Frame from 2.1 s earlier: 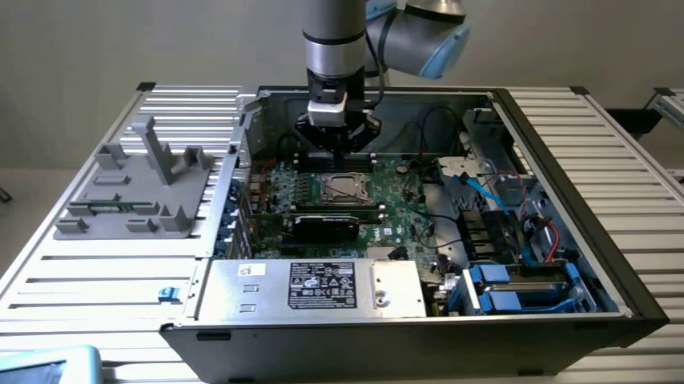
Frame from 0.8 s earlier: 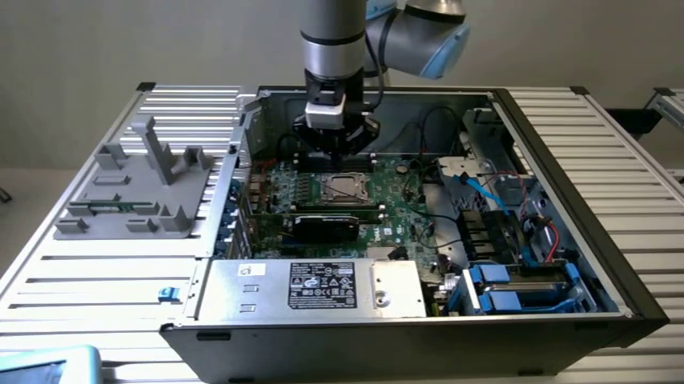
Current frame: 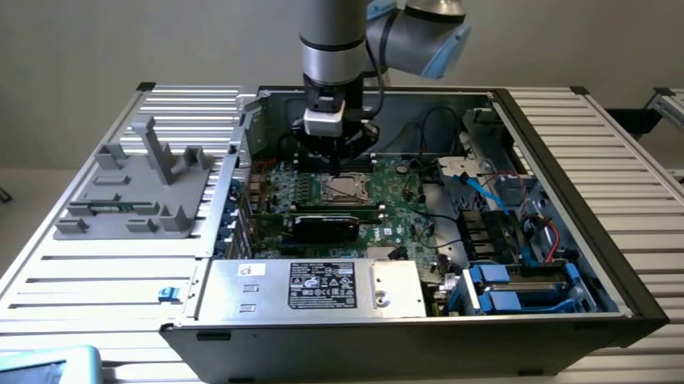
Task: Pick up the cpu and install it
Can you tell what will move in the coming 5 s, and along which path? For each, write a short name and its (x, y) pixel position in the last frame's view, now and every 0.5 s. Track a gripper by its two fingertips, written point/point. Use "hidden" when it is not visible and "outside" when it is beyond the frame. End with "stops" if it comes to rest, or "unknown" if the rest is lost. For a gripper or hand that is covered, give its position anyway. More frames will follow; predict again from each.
gripper: (335, 173)/(336, 173) (334, 171)/(336, 171) (334, 170)/(335, 170) (331, 172)/(332, 173) (328, 176)/(329, 176) (327, 177)/(328, 177) (327, 179)/(328, 179) (327, 182)/(328, 182) (326, 184)/(327, 185) stops

